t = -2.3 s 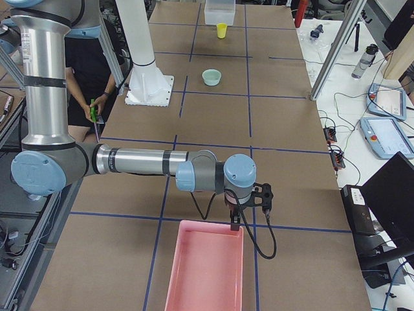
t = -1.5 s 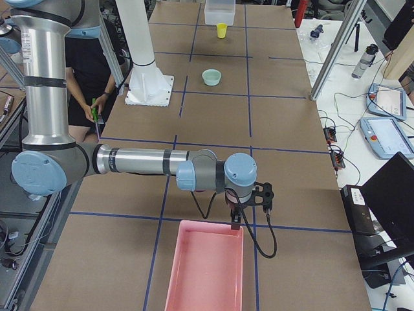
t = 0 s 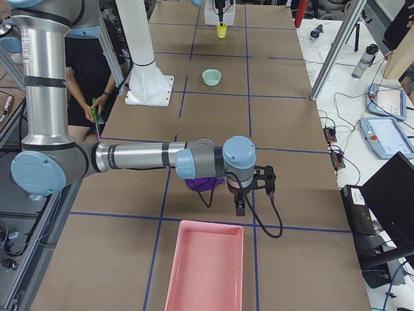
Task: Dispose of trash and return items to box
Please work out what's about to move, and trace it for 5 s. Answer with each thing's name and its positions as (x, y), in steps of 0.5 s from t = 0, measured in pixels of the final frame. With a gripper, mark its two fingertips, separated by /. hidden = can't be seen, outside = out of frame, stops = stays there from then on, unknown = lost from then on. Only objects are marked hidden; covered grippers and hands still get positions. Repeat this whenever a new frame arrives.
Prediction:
yellow cup: (222, 30) (221, 30) (221, 30) (223, 26) (228, 16) (232, 6) (235, 1) hidden hidden hidden hidden
purple cloth: (203, 178) (203, 178) (203, 178) (203, 178) (203, 178) (203, 178) (203, 178) (203, 178) (203, 176) (202, 173) (206, 165)
robot's left gripper: (221, 23)/(221, 28) (220, 27)/(220, 31) (220, 30)/(220, 31) (220, 29)/(220, 29) (225, 17)/(225, 17) (232, 4)/(232, 4) outside outside outside outside outside
robot's right gripper: (240, 188)/(241, 211) (240, 187)/(241, 211) (240, 187)/(241, 210) (239, 186)/(239, 210) (236, 181)/(235, 203) (232, 171)/(230, 191) (220, 164)/(221, 181) (211, 162)/(213, 178) (207, 163)/(210, 177) (205, 164)/(205, 166) (208, 153)/(208, 154)

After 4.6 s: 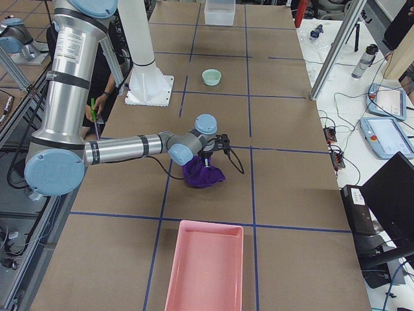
yellow cup: hidden hidden (229, 3) (224, 9) (221, 14) (221, 15) (221, 15) (221, 15) (221, 15) hidden hidden
purple cloth: (202, 173) (206, 164) (212, 156) (218, 150) (222, 145) (223, 143) (223, 144) (223, 168) (224, 194) (216, 224) (209, 255)
robot's left gripper: outside outside (227, 2)/(227, 2) (223, 10)/(223, 10) (221, 13)/(221, 14) (222, 13)/(221, 15) (229, 2)/(226, 7) outside outside/(237, 4) (232, 18)/(233, 21) (225, 31)/(226, 35)
robot's right gripper: (205, 163)/(205, 164) (209, 151)/(209, 152) (213, 142)/(213, 143) (221, 133)/(221, 134) (224, 128)/(223, 129) (224, 127)/(224, 128) (224, 128)/(224, 129) (227, 139)/(226, 140) (225, 179)/(225, 180) (213, 220)/(214, 221) (212, 247)/(212, 249)

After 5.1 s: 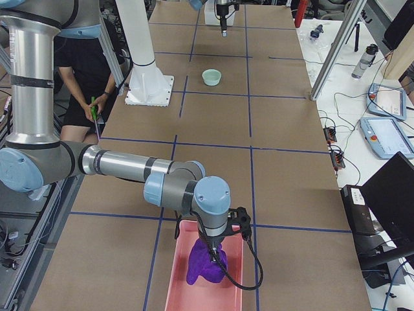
purple cloth: (207, 262) (206, 266) (206, 271) stops
mint green bowl: (212, 77) (212, 77) (211, 77) (210, 77) (208, 77) (218, 62) (229, 45) (239, 29) (244, 16) (245, 4) (240, 0)
robot's left gripper: (223, 36)/(224, 39) (215, 56)/(218, 60) (210, 67)/(212, 73) (207, 72)/(208, 77) (206, 75)/(207, 75) (214, 60)/(214, 60) (228, 43)/(228, 43) (238, 29)/(238, 29) (245, 12)/(245, 12) outside outside
robot's right gripper: (212, 250)/(212, 251) (214, 244)/(215, 258) (223, 221)/(225, 249) (228, 211)/(229, 239) (230, 200)/(231, 226) (231, 189)/(231, 212) (232, 189)/(234, 212) (233, 196)/(235, 219) (232, 199)/(233, 222) (232, 196)/(232, 219) (232, 195)/(233, 218)

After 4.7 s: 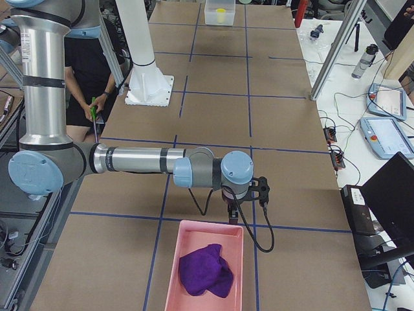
mint green bowl: (245, 0) (236, 1) (228, 2) (223, 3) (222, 6) stops

